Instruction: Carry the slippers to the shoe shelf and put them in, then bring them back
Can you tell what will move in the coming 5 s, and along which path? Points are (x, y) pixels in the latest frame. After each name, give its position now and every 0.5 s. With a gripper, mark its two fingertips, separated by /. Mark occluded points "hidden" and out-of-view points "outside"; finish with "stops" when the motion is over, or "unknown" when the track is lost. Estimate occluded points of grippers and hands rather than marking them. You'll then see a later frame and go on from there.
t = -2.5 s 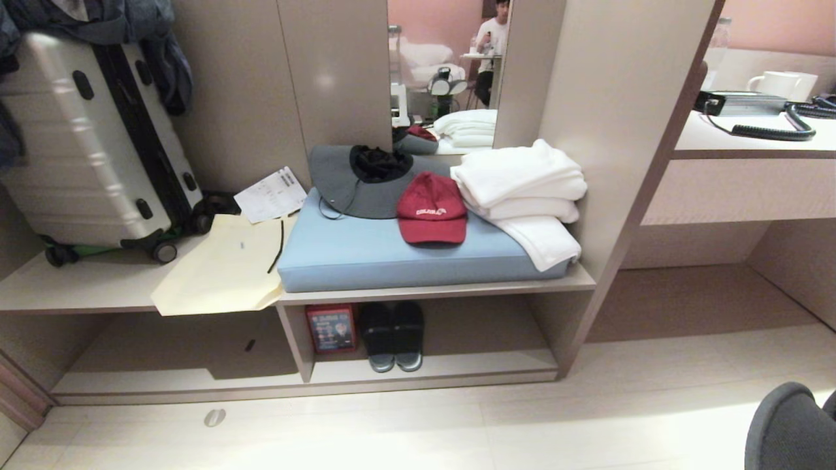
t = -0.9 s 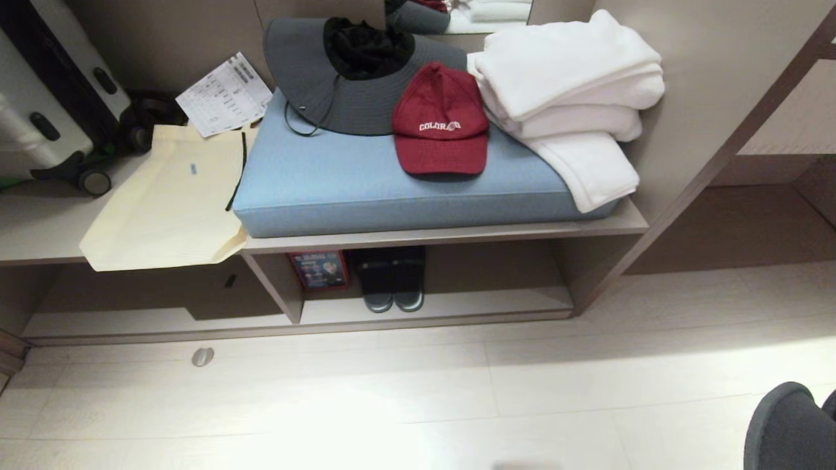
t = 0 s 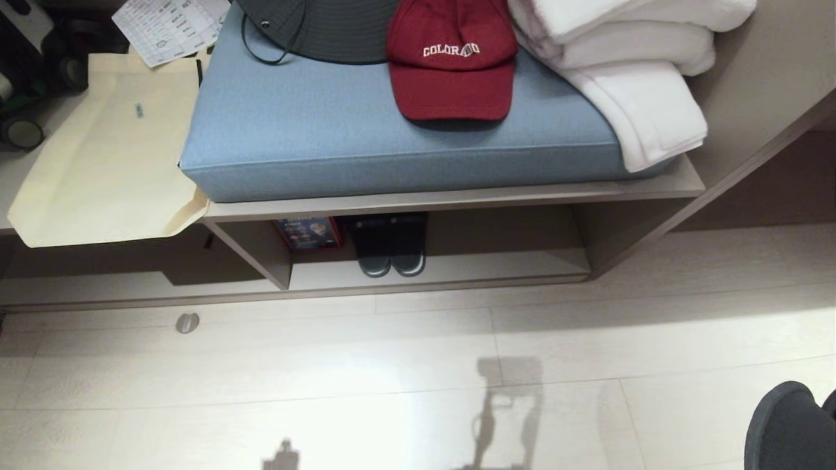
dark gray slipper: (796, 450) (796, 450) (795, 450) (794, 450) (794, 450) (794, 450) (803, 447) (824, 439) (807, 334) (757, 186) (721, 118)
dark gray slipper: (831, 410) (831, 410) (831, 410) (831, 410) (831, 410) (831, 410) (831, 410) hidden (832, 144) (819, 139) (795, 117)
robot's right gripper: outside outside outside outside outside outside outside outside outside (786, 106)/(790, 105) (735, 84)/(739, 83)

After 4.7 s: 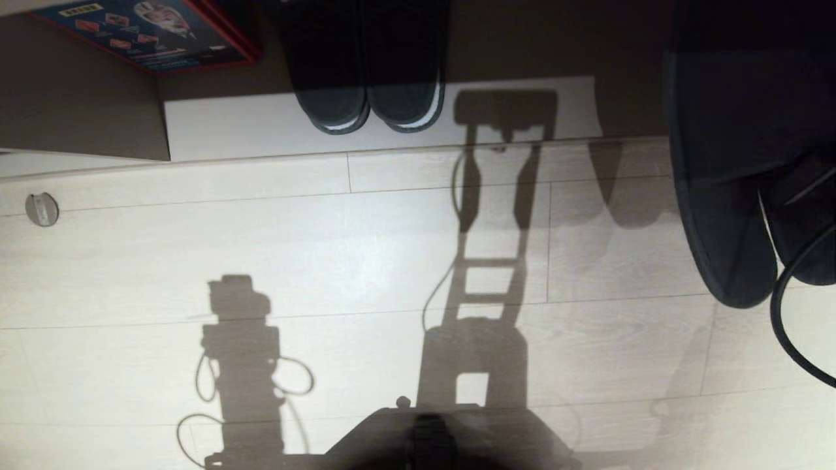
dark gray slipper: (738, 134) (713, 110) (683, 90) (653, 60) (625, 43) (609, 40) (595, 43) (592, 53) (590, 68) (597, 70) (602, 70)
dark gray slipper: (813, 137) (786, 107) (756, 82) (718, 53) (690, 37) (679, 35) (677, 35) (691, 40) (707, 44) (712, 48) (716, 50)
robot's right gripper: (765, 92)/(769, 91) (729, 81)/(732, 80) (703, 66)/(706, 65) (682, 15)/(685, 14) outside (633, 10)/(662, 7) (621, 11)/(675, 4) (616, 29)/(679, 20) (616, 50)/(682, 40) (629, 36)/(703, 25) (633, 35)/(709, 24)

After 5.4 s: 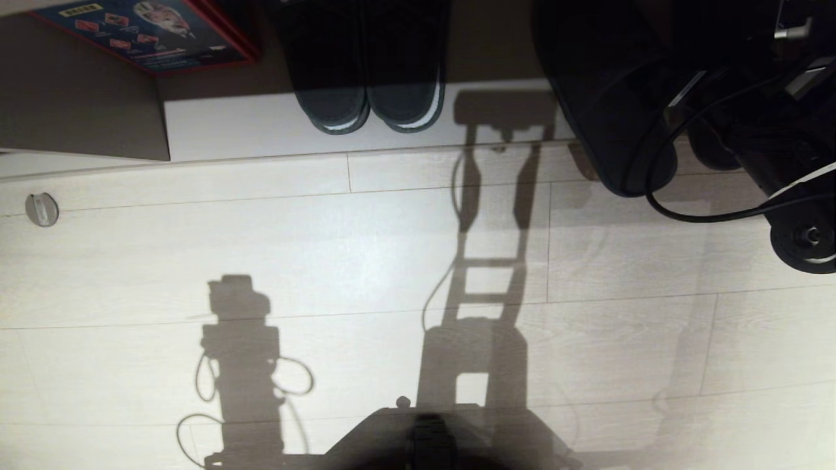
dark gray slipper: (605, 70) (600, 74) (605, 82) (607, 84) (607, 87) (607, 75) (608, 53) (608, 38) (603, 53) (594, 59) (585, 65)
dark gray slipper: (717, 51) (711, 51) (715, 52) (716, 52) (715, 54) (706, 49) (691, 40) (681, 32) (687, 31) (686, 35) (680, 41)
robot's right gripper: (631, 31)/(702, 24) (631, 37)/(700, 27) (638, 61)/(710, 43) (640, 61)/(712, 44) (632, 76)/(697, 62) (629, 61)/(691, 53) (641, 22)/(708, 18) outside/(728, 1) (627, 22)/(703, 24) (620, 13)/(693, 15) (591, 57)/(651, 47)

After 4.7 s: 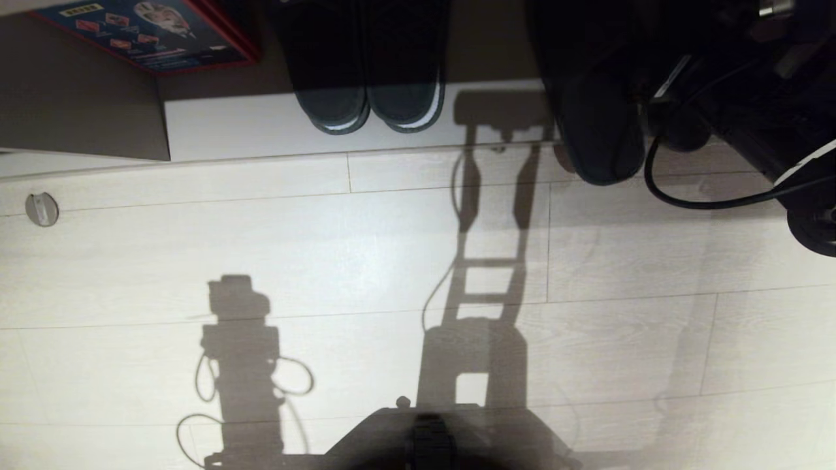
robot's right gripper: (610, 27)/(677, 25) (588, 66)/(646, 54) (610, 59)/(673, 43) (625, 79)/(688, 62) (703, 103)/(746, 88) (798, 146)/outside outside outside outside outside outside

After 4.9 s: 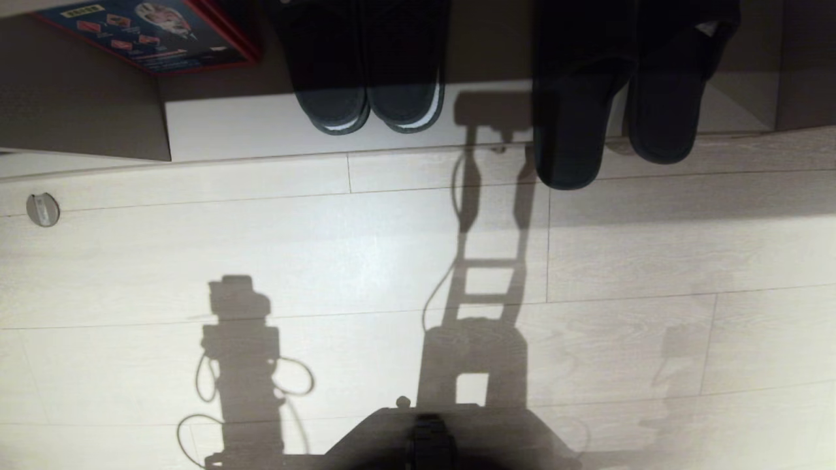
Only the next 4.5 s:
robot's right gripper: outside outside outside outside (692, 206)/(694, 205) (669, 139)/(671, 138) (634, 120)/(684, 107) (628, 89)/(704, 74) (603, 70)/(686, 60) (586, 46)/(670, 39)

